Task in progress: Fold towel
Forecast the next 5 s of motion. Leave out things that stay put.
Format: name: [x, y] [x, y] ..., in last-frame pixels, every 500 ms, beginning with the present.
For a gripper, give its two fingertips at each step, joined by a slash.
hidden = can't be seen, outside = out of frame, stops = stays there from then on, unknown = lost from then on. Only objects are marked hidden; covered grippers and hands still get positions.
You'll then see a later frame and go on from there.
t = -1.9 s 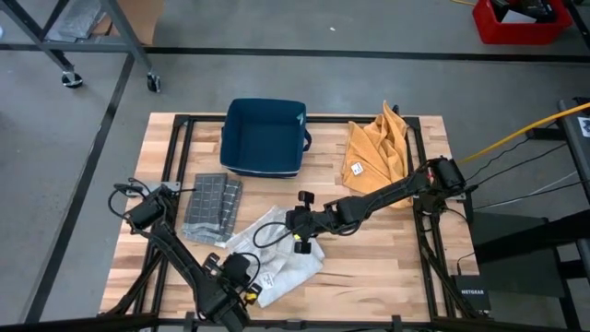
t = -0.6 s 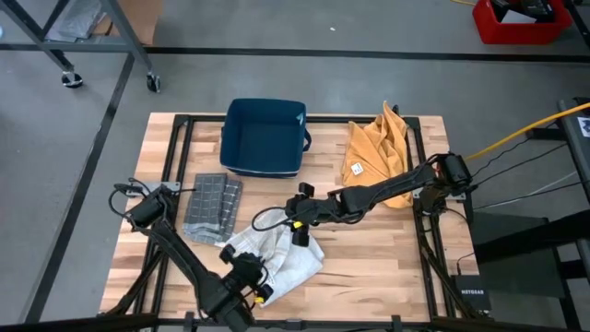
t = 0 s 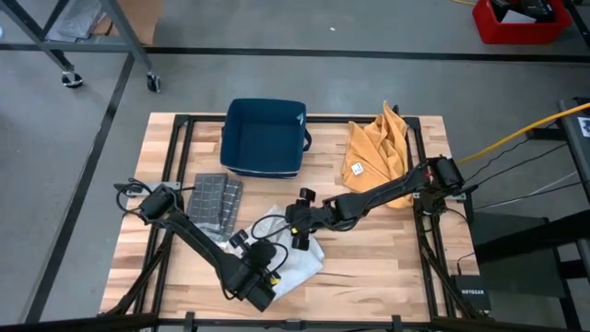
robot's left gripper: [265, 248]/[266, 249] [244, 244]/[244, 244] [228, 241]/[228, 241] [239, 257]/[239, 257] [253, 276]/[253, 276] [224, 251]/[224, 251] [227, 266]/[227, 266] [207, 272]/[210, 278] [218, 295]/[222, 303] [258, 303]/[262, 310] [272, 283]/[275, 291]
robot's right gripper: [285, 226]/[287, 213] [288, 213]/[292, 201] [292, 197]/[297, 185] [297, 226]/[298, 213] [301, 244]/[301, 231] [300, 244]/[300, 230] [301, 244]/[300, 230] [302, 247]/[300, 233] [302, 247]/[300, 233] [303, 250]/[301, 236] [304, 253]/[301, 239]

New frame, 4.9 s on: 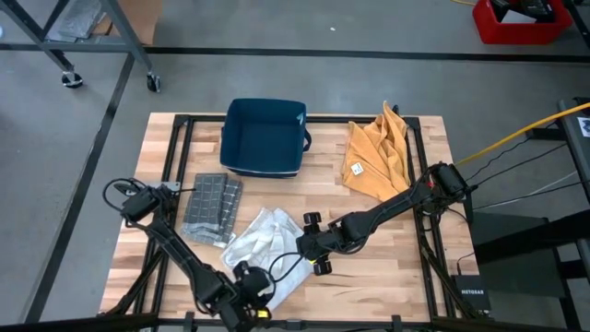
white towel: [267, 258] [267, 258] [267, 258] [267, 258] [267, 258] [267, 258] [265, 259] [258, 261] [254, 261] [252, 261] [249, 261]
robot's left gripper: [270, 286]/[274, 293] [271, 286]/[273, 295] [262, 274]/[263, 283] [261, 278]/[262, 287] [262, 275]/[263, 283] [251, 259]/[253, 263] [239, 269]/[239, 269] [224, 267]/[224, 267] [204, 256]/[212, 259] [193, 264]/[203, 266] [224, 259]/[228, 260]
robot's right gripper: [304, 253]/[301, 239] [303, 253]/[301, 239] [303, 253]/[301, 239] [301, 254]/[299, 240] [299, 255]/[297, 241] [299, 254]/[297, 240] [299, 254]/[297, 240] [299, 254]/[297, 240] [299, 254]/[297, 240] [281, 262]/[277, 248] [270, 261]/[266, 248]

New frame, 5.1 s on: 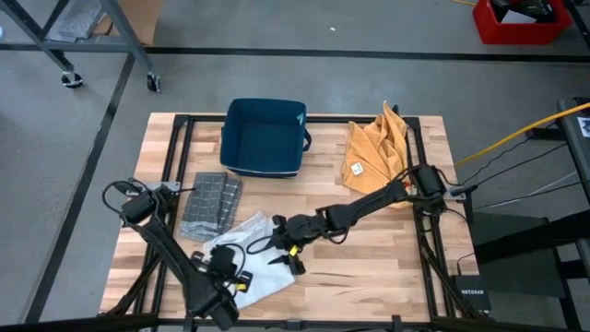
white towel: [249, 261] [249, 260] [249, 259] [248, 259] [247, 258] [247, 257] [247, 257] [252, 255] [276, 244] [291, 237] [291, 237]
robot's left gripper: [230, 259]/[231, 259] [230, 243]/[230, 243] [222, 237]/[222, 237] [217, 234]/[217, 234] [224, 240]/[224, 240] [226, 266]/[226, 266] [215, 278]/[215, 278] [206, 284]/[206, 284] [203, 286]/[203, 286] [221, 281]/[221, 281] [253, 272]/[258, 282]
robot's right gripper: [269, 263]/[265, 250] [257, 251]/[256, 239] [265, 230]/[266, 219] [261, 227]/[262, 215] [263, 230]/[262, 218] [279, 256]/[274, 243] [266, 257]/[262, 244] [281, 255]/[277, 243] [306, 241]/[302, 229] [315, 236]/[311, 223] [335, 229]/[332, 216]

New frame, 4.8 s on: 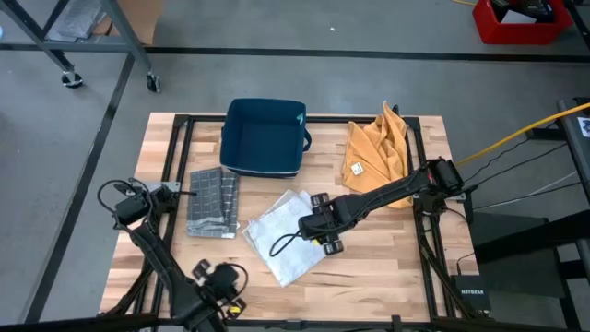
white towel: [291, 237] [291, 237] [291, 237] [291, 237] [291, 237] [291, 237] [291, 237] [291, 237] [292, 241] [291, 249] [284, 249]
robot's left gripper: [233, 277]/[237, 283] [277, 273]/[279, 283] [290, 274]/[291, 286] [289, 277]/[291, 288] [290, 278]/[289, 289] [287, 277]/[285, 288] [287, 274]/[286, 284] [286, 275]/[286, 282] [284, 287]/[284, 287] [284, 298]/[284, 299] [277, 285]/[277, 285]
robot's right gripper: [321, 232]/[318, 219] [340, 237]/[335, 225] [336, 246]/[330, 234] [327, 253]/[322, 240] [335, 254]/[329, 242] [336, 251]/[330, 239] [336, 252]/[330, 240] [333, 256]/[330, 250] [334, 257]/[334, 257] [331, 265]/[331, 264] [320, 254]/[320, 254]

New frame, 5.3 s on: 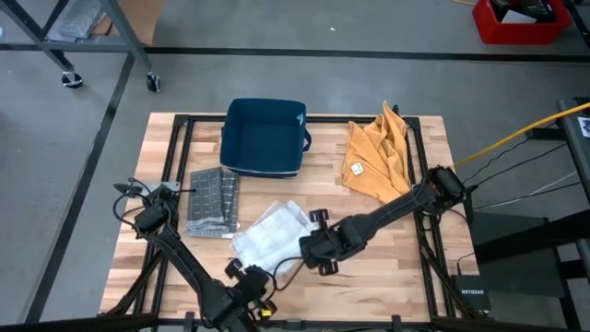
white towel: [277, 242] [268, 239] [264, 234] [274, 240] [285, 257] [274, 255] [273, 257] [285, 266] [288, 286] [282, 269] [279, 259]
robot's left gripper: [267, 279]/[267, 279] [266, 280]/[266, 280] [261, 273]/[261, 273] [261, 267]/[261, 268] [260, 289]/[260, 289] [247, 284]/[247, 285] [245, 279]/[245, 279] [263, 289]/[263, 289] [260, 302]/[260, 302] [253, 283]/[254, 283] [251, 265]/[251, 265]
robot's right gripper: [313, 241]/[313, 241] [297, 239]/[297, 239] [292, 225]/[292, 225] [316, 245]/[316, 245] [322, 284]/[322, 284] [305, 273]/[305, 273] [301, 257]/[301, 257] [320, 279]/[320, 279] [313, 297]/[313, 297] [312, 281]/[312, 280] [312, 263]/[312, 263]

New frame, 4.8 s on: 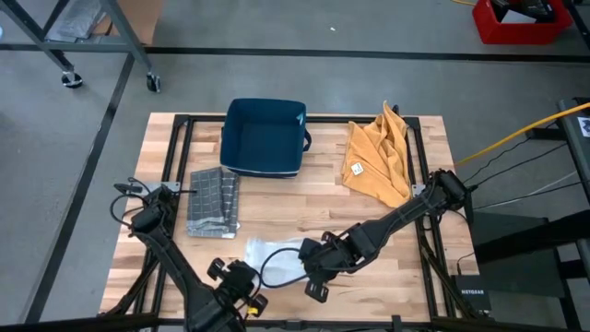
white towel: [281, 263] [275, 254] [276, 258] [277, 261] [276, 261] [272, 254] [270, 249] [268, 247] [267, 246] [265, 246] [261, 248]
robot's left gripper: [253, 272]/[253, 272] [250, 265]/[250, 265] [248, 259]/[249, 260] [256, 278]/[256, 278] [250, 267]/[251, 267] [245, 261]/[245, 261] [241, 256]/[241, 257] [232, 253]/[235, 255] [221, 247]/[228, 252] [243, 251]/[244, 251] [255, 254]/[255, 254]
robot's right gripper: [311, 274]/[311, 274] [313, 265]/[313, 265] [312, 261]/[312, 261] [318, 269]/[318, 269] [311, 255]/[311, 255] [303, 238]/[303, 238] [296, 227]/[296, 227] [294, 226]/[294, 224] [297, 218]/[298, 209] [295, 221]/[296, 213] [284, 247]/[284, 239]

